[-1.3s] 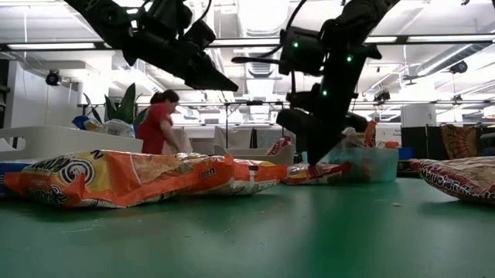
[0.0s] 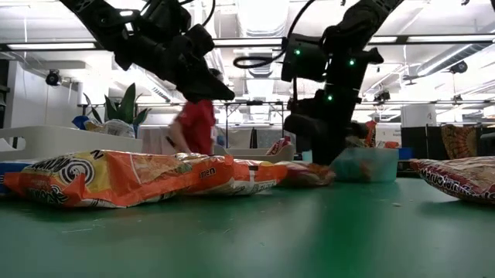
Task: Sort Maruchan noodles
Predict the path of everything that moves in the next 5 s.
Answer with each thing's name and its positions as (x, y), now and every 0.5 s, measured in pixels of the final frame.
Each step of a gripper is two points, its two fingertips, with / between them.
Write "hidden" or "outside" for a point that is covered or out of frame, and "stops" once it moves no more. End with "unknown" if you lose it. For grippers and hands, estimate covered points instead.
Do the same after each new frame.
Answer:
red Maruchan ramen packet: (302, 174) (304, 174) (306, 174) (308, 175) (308, 175) (305, 174) (300, 169) (295, 161) (290, 134) (284, 78) (280, 94)
robot's left gripper: (233, 97)/(233, 96) (227, 109)/(226, 107) (233, 101)/(233, 99) (258, 146)/(258, 145) (259, 165)/(259, 164) (253, 183)/(252, 183) (251, 185)/(251, 185) (251, 185)/(251, 184) (254, 127)/(254, 127) (222, 52)/(221, 51) (204, 40)/(203, 40)
robot's right gripper: (318, 174)/(318, 174) (334, 158)/(334, 158) (343, 158)/(343, 158) (336, 152)/(340, 155) (326, 156)/(349, 170) (310, 159)/(333, 176) (281, 161)/(302, 182) (277, 162)/(286, 172) (286, 130)/(288, 133) (283, 72)/(284, 75) (278, 91)/(280, 92)

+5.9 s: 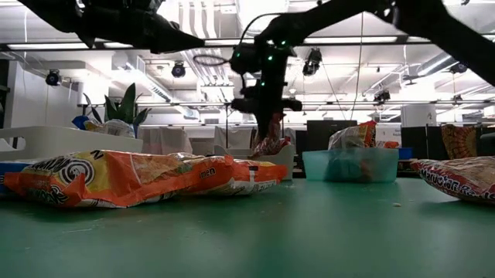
red Maruchan ramen packet: (268, 141) (266, 145) (265, 148) stops
blue and yellow ramen packet: (179, 167) (179, 167) (179, 167) (179, 167) (179, 167) (179, 167) (179, 167) (179, 167) (178, 166) (172, 159) (141, 115)
robot's left gripper: (204, 45)/(204, 45) (204, 48)/(203, 47) (204, 48)/(203, 47) (203, 51)/(202, 51) (201, 56)/(200, 56) (205, 92)/(205, 91) (181, 130)/(179, 129) (186, 148)/(182, 144) (184, 174)/(178, 172) (184, 166)/(183, 166) (191, 84)/(191, 84)
robot's right gripper: (264, 138)/(266, 138) (266, 148)/(269, 147) (265, 143)/(274, 140) (265, 114)/(275, 112) (278, 98)/(286, 98) (272, 100)/(278, 105) (275, 104)/(282, 108) (277, 108)/(283, 111) (281, 116)/(287, 119) stops

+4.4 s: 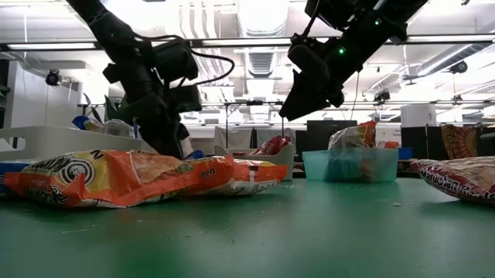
blue and yellow ramen packet: (176, 165) (145, 121) (114, 76) (95, 88) (79, 115) (78, 126) (76, 128) (77, 131) (84, 136) (86, 131) (87, 132)
robot's left gripper: (183, 170)/(182, 170) (193, 99)/(193, 99) (139, 52)/(139, 52) (105, 87)/(105, 87) (91, 122)/(91, 122) (101, 141)/(101, 142) (98, 111)/(98, 115) (84, 117)/(84, 118) (77, 143)/(77, 143) (109, 138)/(109, 138) (166, 104)/(166, 104)
robot's right gripper: (281, 116)/(287, 119) (282, 116)/(288, 119) (282, 116)/(288, 119) (282, 116)/(288, 119) (284, 119)/(289, 121) (286, 122)/(292, 124) (286, 122)/(292, 124) (283, 120)/(290, 123) (283, 119)/(290, 123) (283, 119)/(290, 123) (273, 105)/(281, 113)

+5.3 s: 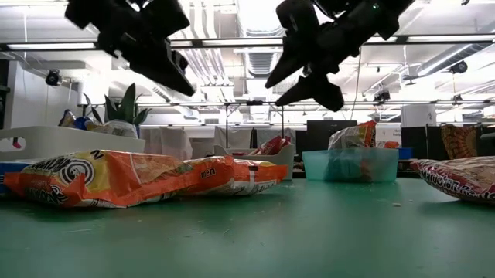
orange Maruchan ramen packet: (221, 176) (221, 176) (223, 176) (218, 172) (214, 168) (215, 157) (247, 119) (315, 100) (347, 114) (351, 124) (355, 134)
robot's left gripper: (192, 94)/(192, 94) (185, 129)/(185, 129) (174, 173)/(174, 173) (172, 184)/(172, 184) (175, 179)/(175, 179) (183, 124)/(183, 124) (186, 42)/(186, 42) (195, 44)/(195, 44) (199, 52)/(199, 52) (202, 64)/(202, 64) (203, 64)/(203, 64)
robot's right gripper: (267, 87)/(276, 102) (279, 111)/(292, 127) (263, 146)/(289, 172) (216, 147)/(240, 181) (208, 143)/(217, 163) (212, 141)/(215, 147) (249, 101)/(251, 105) (317, 94)/(320, 97) (347, 106)/(349, 106) (348, 128)/(350, 128) (349, 142)/(351, 142)

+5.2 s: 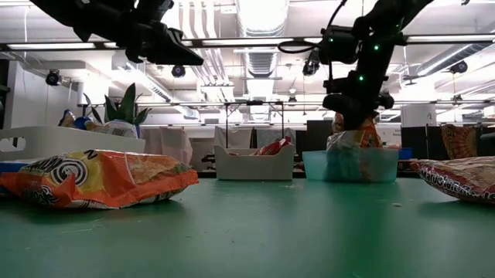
orange Maruchan ramen packet: (357, 137) (357, 139) (356, 137) (360, 140) (349, 127) (337, 130) (327, 135) (330, 144) stops
robot's left gripper: (203, 63)/(203, 63) (203, 63)/(203, 63) (203, 63)/(203, 63) (203, 62)/(203, 62) (203, 62)/(203, 62) (203, 61)/(203, 61) (203, 62)/(203, 62) (203, 62)/(203, 62) (207, 57)/(207, 57) (232, 51)/(232, 51) (282, 57)/(284, 55)
robot's right gripper: (352, 146)/(354, 145) (352, 148)/(355, 147) (344, 137)/(349, 136) (352, 148)/(355, 147) (339, 115)/(339, 115) (336, 116)/(336, 116) (323, 124)/(323, 124) (328, 140)/(328, 140) (329, 133)/(327, 131) (320, 93)/(320, 93) (323, 72)/(323, 72)

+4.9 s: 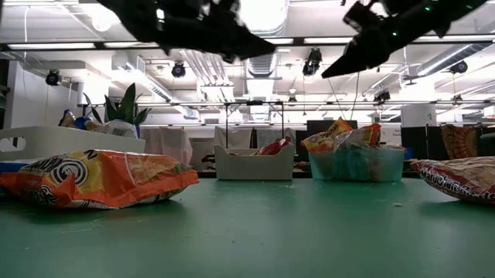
orange Maruchan ramen packet: (329, 141) (329, 141) (329, 141) (329, 141) (329, 141) (329, 142) (325, 140) (320, 139) (319, 137) (323, 135) (318, 137)
robot's left gripper: (274, 50)/(274, 48) (307, 78)/(314, 76) (319, 97)/(327, 93) (329, 126)/(337, 123) (326, 134)/(334, 131) (326, 137)/(329, 135) (319, 127)/(319, 127) (323, 119)/(323, 119) (318, 121)/(318, 121) (324, 118)/(324, 118) (314, 121)/(314, 121)
robot's right gripper: (321, 77)/(321, 77) (343, 37)/(342, 38) (359, 41)/(358, 42) (363, 44)/(362, 45) (363, 45)/(362, 46) (363, 44)/(362, 45) (363, 44)/(361, 45) (363, 45)/(361, 46) (357, 83)/(358, 84) (353, 121)/(354, 121) (333, 132)/(333, 132)

